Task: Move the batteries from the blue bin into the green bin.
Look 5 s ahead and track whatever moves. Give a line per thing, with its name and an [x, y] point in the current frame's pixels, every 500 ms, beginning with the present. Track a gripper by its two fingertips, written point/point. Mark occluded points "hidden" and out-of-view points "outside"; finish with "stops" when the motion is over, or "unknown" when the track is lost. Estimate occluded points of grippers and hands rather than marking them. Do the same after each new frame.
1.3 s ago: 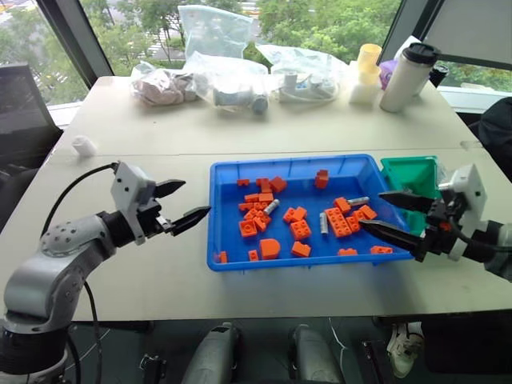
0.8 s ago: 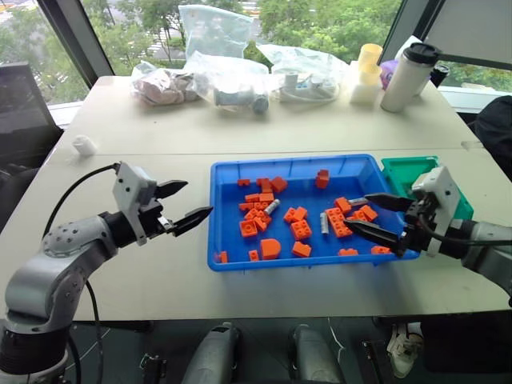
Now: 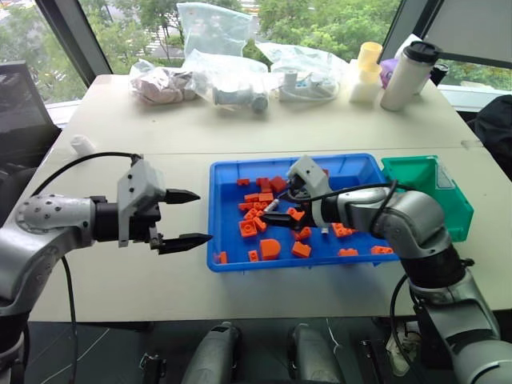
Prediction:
gray battery: [271, 206] [268, 206] [267, 205] hidden [425, 168] [415, 194] hidden [412, 214] hidden hidden [420, 218]
gray battery: [323, 222] [321, 222] [319, 222] [323, 223] [318, 221] [319, 221] [320, 222] [319, 221] [318, 221] [332, 213] [395, 170]
gray battery: hidden hidden hidden [361, 202] [351, 198] [352, 198] [354, 199] hidden hidden hidden [358, 200]
left gripper: [201, 198]/[214, 237] [206, 201]/[220, 241] [207, 196]/[223, 236] [231, 174]/[247, 211] [278, 162]/[290, 200] [268, 164]/[280, 203] [252, 178]/[258, 219] [242, 192]/[244, 235] [240, 196]/[242, 239] [245, 191]/[248, 233] [271, 165]/[278, 207]
right gripper: [277, 197]/[259, 218] [275, 196]/[257, 215] [271, 197]/[257, 212] [323, 158]/[316, 166] [414, 167]/[411, 171] [424, 160]/[410, 168] [372, 174]/[362, 199] [324, 193]/[324, 229] [315, 204]/[318, 234] [325, 202]/[327, 222] [385, 163]/[381, 171]

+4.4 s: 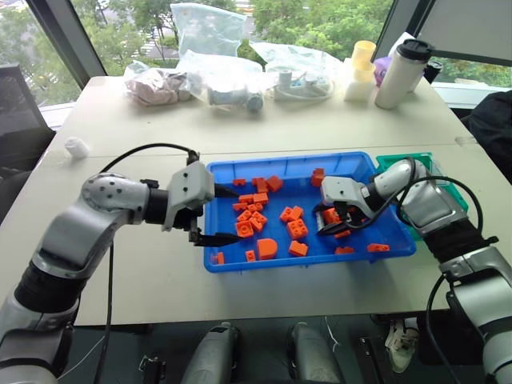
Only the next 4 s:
gray battery: [319, 222] [383, 179] [420, 168] [418, 190] hidden [406, 197] stops
gray battery: hidden hidden [358, 200] [356, 199] [353, 198] [353, 198] [353, 199] [370, 153] [417, 146]
left gripper: [240, 196]/[242, 238] [265, 171]/[272, 212] [287, 161]/[294, 201] [287, 169]/[292, 209] [273, 170]/[276, 212] [269, 174]/[273, 215] [271, 173]/[276, 214] [276, 161]/[284, 203] [292, 152]/[301, 192]
right gripper: [313, 210]/[316, 233] [373, 171]/[371, 181] [420, 154]/[407, 160] [415, 160]/[392, 178] [376, 158]/[356, 189] [359, 168]/[349, 201] [349, 186]/[342, 208] [363, 148]/[360, 156] [412, 142]/[408, 147]

